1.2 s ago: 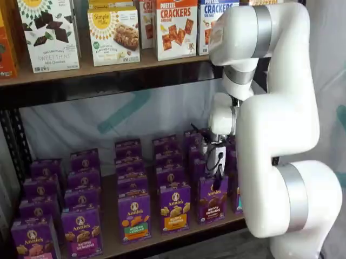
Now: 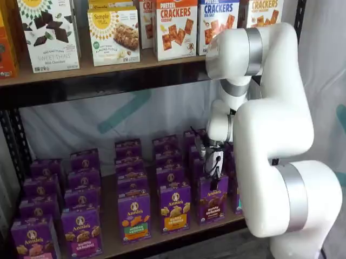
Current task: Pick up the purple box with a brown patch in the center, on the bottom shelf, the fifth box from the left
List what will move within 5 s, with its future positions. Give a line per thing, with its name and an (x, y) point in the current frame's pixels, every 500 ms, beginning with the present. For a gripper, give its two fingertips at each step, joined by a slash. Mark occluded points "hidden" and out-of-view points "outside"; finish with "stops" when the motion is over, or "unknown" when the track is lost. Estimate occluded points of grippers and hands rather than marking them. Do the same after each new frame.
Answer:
purple chocolate Bunny Grahams box: (212, 200) (212, 200) (212, 200) (212, 200) (212, 200) (212, 200) (213, 201) (213, 201) (214, 203) (216, 206) (217, 208)
robot gripper: (214, 190)/(211, 181) (213, 193)/(211, 182) (213, 195)/(211, 184) (213, 196)/(211, 186) (212, 196)/(211, 189) (212, 196)/(211, 191) (212, 196)/(211, 191) (212, 196)/(211, 191) (213, 197)/(212, 193) (215, 199)/(213, 194) (216, 201)/(215, 196)

